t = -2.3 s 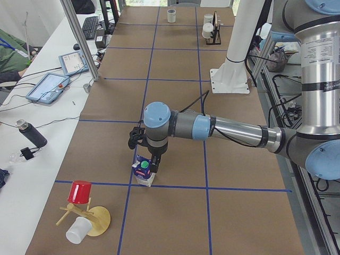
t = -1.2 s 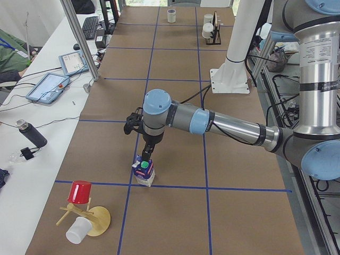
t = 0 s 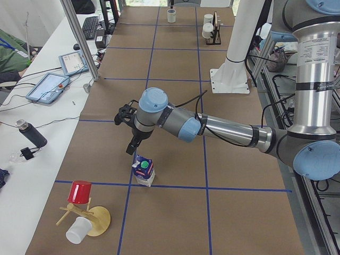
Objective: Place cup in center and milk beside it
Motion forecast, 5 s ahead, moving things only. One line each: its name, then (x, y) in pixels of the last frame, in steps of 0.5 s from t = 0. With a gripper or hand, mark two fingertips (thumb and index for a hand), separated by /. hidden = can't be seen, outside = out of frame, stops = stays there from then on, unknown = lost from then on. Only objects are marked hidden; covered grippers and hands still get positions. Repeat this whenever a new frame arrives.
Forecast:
white mug: (172, 16) (172, 16) (172, 16) (169, 15) (164, 14) (154, 19) (153, 35) (159, 51) (165, 62) (168, 69) (171, 75)
hand on the left: outside outside outside outside outside (25, 69)/(28, 68) (27, 67)/(30, 66) (22, 58)/(20, 61) (23, 51)/(21, 57) (33, 50)/(34, 53) (40, 50)/(44, 51)
hand on the right: outside outside outside outside outside (32, 57)/(35, 58) (29, 57)/(33, 61) outside outside outside (10, 52)/(7, 56)
robot's right gripper: (172, 11)/(171, 6) (174, 16)/(173, 11) (175, 17)/(174, 14) (173, 18)/(173, 17) (165, 17)/(165, 16) (155, 19)/(155, 19) (153, 40)/(153, 40) (163, 61)/(163, 61) (169, 75)/(169, 75) (172, 78)/(172, 77) (167, 76)/(168, 69)

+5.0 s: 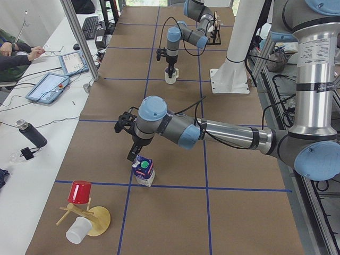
hand on the left: (41, 49)/(45, 50) (29, 52)/(29, 54) (17, 54)/(14, 58) (11, 55)/(7, 60) (13, 54)/(9, 59) (22, 51)/(22, 55) (28, 48)/(32, 50) (25, 45)/(30, 47) (22, 44)/(25, 46) (16, 49)/(16, 53) (12, 54)/(7, 59)
robot's left gripper: (132, 158)/(142, 142) (133, 159)/(142, 143) (133, 159)/(142, 143) (133, 158)/(142, 142) (132, 158)/(142, 142) (133, 159)/(143, 143) (133, 159)/(143, 143) (133, 160)/(142, 144) (131, 168)/(140, 151) (134, 170)/(144, 155) (136, 174)/(145, 160)
robot's right gripper: (168, 77)/(169, 71) (150, 55)/(151, 49) (146, 31)/(145, 25) (157, 15)/(156, 10) (174, 13)/(173, 7) (178, 10)/(178, 5) (173, 6)/(173, 1) stops

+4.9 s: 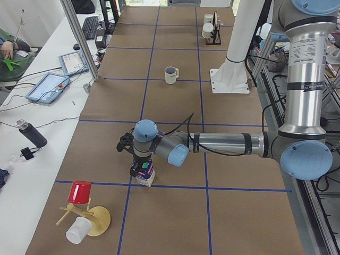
blue and white milk carton: (144, 171) (144, 171) (145, 164) (148, 143) (154, 114) (160, 86) (164, 83) (168, 80) stops
hand on the left: (12, 54)/(7, 59) (11, 55)/(6, 59) (12, 55)/(9, 60) (14, 56)/(12, 61) (15, 56)/(13, 61) (16, 56)/(14, 62) (17, 57)/(14, 63) (17, 58)/(15, 64) (17, 58)/(14, 64) stops
robot's left gripper: (136, 174)/(145, 160) (139, 173)/(145, 163) (139, 166)/(145, 158) (142, 141)/(146, 133) (149, 106)/(150, 98) (159, 82)/(159, 76) (166, 77)/(166, 72) (167, 77)/(167, 72) (166, 76)/(167, 69) (159, 76)/(162, 67) (145, 95)/(152, 87)

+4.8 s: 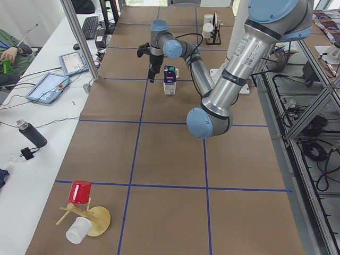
robot's left gripper: (151, 85)/(157, 77) (140, 120)/(148, 109) (139, 161)/(145, 146) (152, 171)/(156, 154) (153, 174)/(158, 157) (157, 180)/(161, 162) (160, 182)/(163, 164) stops

